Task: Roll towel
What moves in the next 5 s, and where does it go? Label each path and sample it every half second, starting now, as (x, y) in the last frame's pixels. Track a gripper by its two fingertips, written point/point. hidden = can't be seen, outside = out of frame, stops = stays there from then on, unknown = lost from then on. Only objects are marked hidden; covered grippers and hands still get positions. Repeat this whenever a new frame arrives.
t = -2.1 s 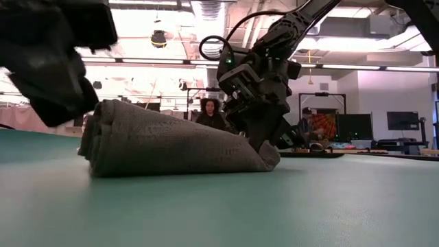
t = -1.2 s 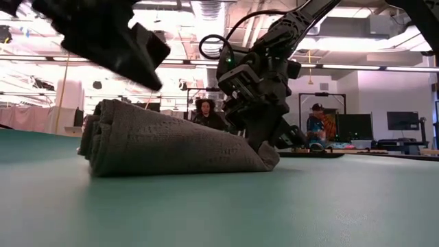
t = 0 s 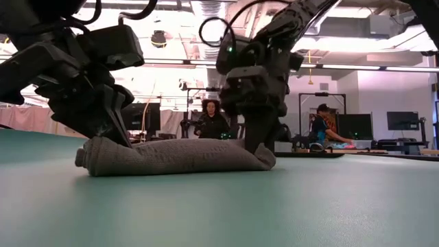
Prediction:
grey towel: (175, 156) (174, 155) (170, 154) (174, 153) (189, 153) (203, 153) (206, 153) (205, 154) (203, 155) (202, 156) (206, 155)
robot's left gripper: (120, 155)/(120, 155) (116, 158)/(116, 158) (99, 168)/(99, 168) (105, 169)/(105, 169) (129, 164)/(129, 164) (144, 160)/(144, 160) (150, 158)/(150, 158) (150, 157)/(150, 157) (148, 159)/(148, 159) (146, 160)/(146, 160) (150, 157)/(150, 157)
robot's right gripper: (246, 156)/(251, 162) (249, 121)/(249, 125) (200, 117)/(198, 117) (220, 145)/(219, 144) (254, 173)/(254, 173) (256, 116)/(256, 116) (268, 91)/(251, 90) (266, 159)/(245, 149) (269, 162)/(250, 150) (267, 185)/(258, 176) (274, 171)/(272, 169)

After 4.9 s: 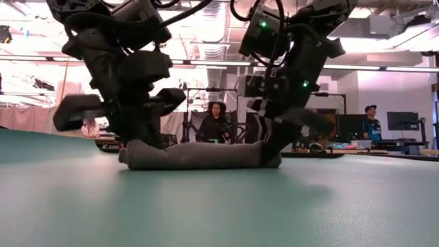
grey towel: (200, 156) (219, 153) (223, 153) (226, 152) (230, 150) (239, 146) (237, 146) (237, 146) (237, 148) (239, 151) (240, 152)
robot's left gripper: (146, 160)/(146, 160) (182, 128)/(182, 128) (177, 126)/(177, 126) (168, 144)/(168, 144) (149, 155)/(149, 155) (136, 162)/(136, 162) (161, 111)/(161, 111) (176, 96)/(176, 96) (197, 129)/(197, 129) (204, 134)/(204, 134) (188, 155)/(188, 155)
robot's right gripper: (268, 176)/(265, 174) (293, 165)/(290, 165) (294, 165)/(291, 165) (298, 165)/(294, 165) (303, 153)/(301, 156) (294, 145)/(295, 149) (292, 157)/(294, 160) (293, 162)/(295, 165) (289, 162)/(290, 165) (289, 162)/(290, 165) (287, 162)/(288, 169)

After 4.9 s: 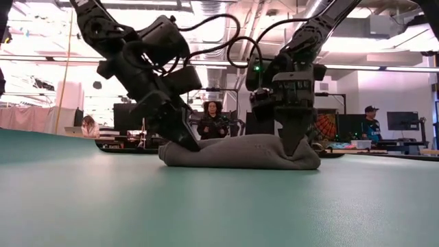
grey towel: (241, 153) (239, 150) (237, 152) (235, 153) (234, 153) (234, 152) (232, 154) (230, 154) (234, 154) (244, 153) (256, 150)
robot's left gripper: (191, 153)/(191, 153) (186, 157)/(186, 157) (185, 158)/(185, 158) (182, 160)/(182, 160) (180, 161)/(180, 161) (179, 161)/(179, 161) (179, 161)/(179, 161) (178, 162)/(178, 162) (186, 138)/(186, 138) (208, 134)/(208, 134) (196, 159)/(196, 159)
robot's right gripper: (288, 164)/(289, 169) (284, 136)/(284, 140) (257, 110)/(258, 113) (277, 160)/(276, 160) (279, 142)/(278, 142) (305, 84)/(293, 88) (298, 148)/(275, 143) (291, 177)/(281, 169) (294, 166)/(293, 165) (306, 168)/(304, 167) (322, 152)/(320, 152)

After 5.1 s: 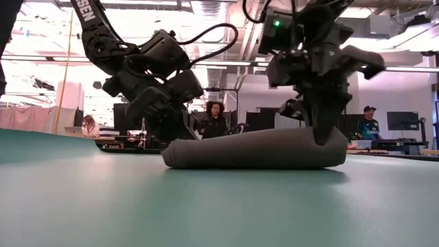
grey towel: (258, 150) (246, 145) (233, 145) (221, 140) (210, 135) (201, 139) (198, 144) (198, 149) (205, 148) stops
robot's left gripper: (191, 163)/(191, 163) (182, 176)/(182, 176) (179, 173)/(179, 173) (172, 171)/(172, 171) (174, 124)/(174, 124) (178, 62)/(178, 62) (197, 79)/(197, 79) (185, 133)/(185, 133) (177, 138)/(177, 138) (175, 151)/(175, 151) (170, 153)/(170, 153)
robot's right gripper: (322, 147)/(320, 148) (302, 134)/(301, 136) (282, 146)/(283, 147) (252, 141)/(254, 143) (248, 169)/(250, 170) (248, 170)/(250, 171) (248, 170)/(250, 171) (248, 170)/(249, 171) (244, 136)/(250, 141) (245, 113)/(249, 118) (230, 108)/(230, 110)

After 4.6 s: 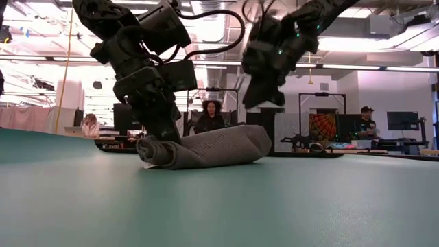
robot's left gripper: (174, 151)/(174, 151) (169, 153)/(169, 153) (167, 154)/(167, 154) (172, 151)/(172, 151) (185, 130)/(185, 130) (196, 60)/(196, 60) (185, 116)/(185, 116) (166, 144)/(166, 144) (160, 155)/(160, 155) (164, 131)/(164, 131) (172, 109)/(172, 109)
robot's right gripper: (241, 103)/(244, 109) (230, 116)/(231, 117) (231, 106)/(231, 107) (246, 134)/(246, 134) (256, 152)/(256, 153) (256, 154)/(256, 155) (255, 155)/(256, 155) (254, 153)/(254, 154) (232, 125)/(233, 126) (244, 134)/(244, 135) (240, 120)/(240, 121)

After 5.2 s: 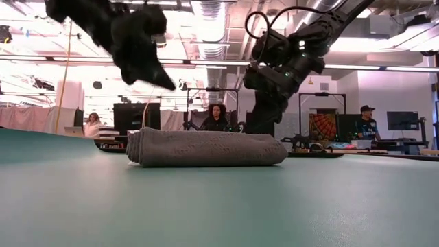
robot's left gripper: (176, 87)/(176, 87) (158, 106)/(158, 106) (146, 124)/(146, 124) (158, 103)/(158, 103) (167, 46)/(167, 46) (178, 95)/(178, 95) (180, 139)/(180, 139) (180, 130)/(180, 130) (179, 19)/(179, 19) outside outside
robot's right gripper: (242, 125)/(242, 126) (253, 141)/(253, 141) (259, 145)/(259, 145) (252, 100)/(253, 100) (226, 79)/(226, 80) (224, 127)/(224, 128) (224, 154)/(224, 155) (225, 142)/(225, 143) (244, 40)/(244, 42) outside outside/(366, 4)

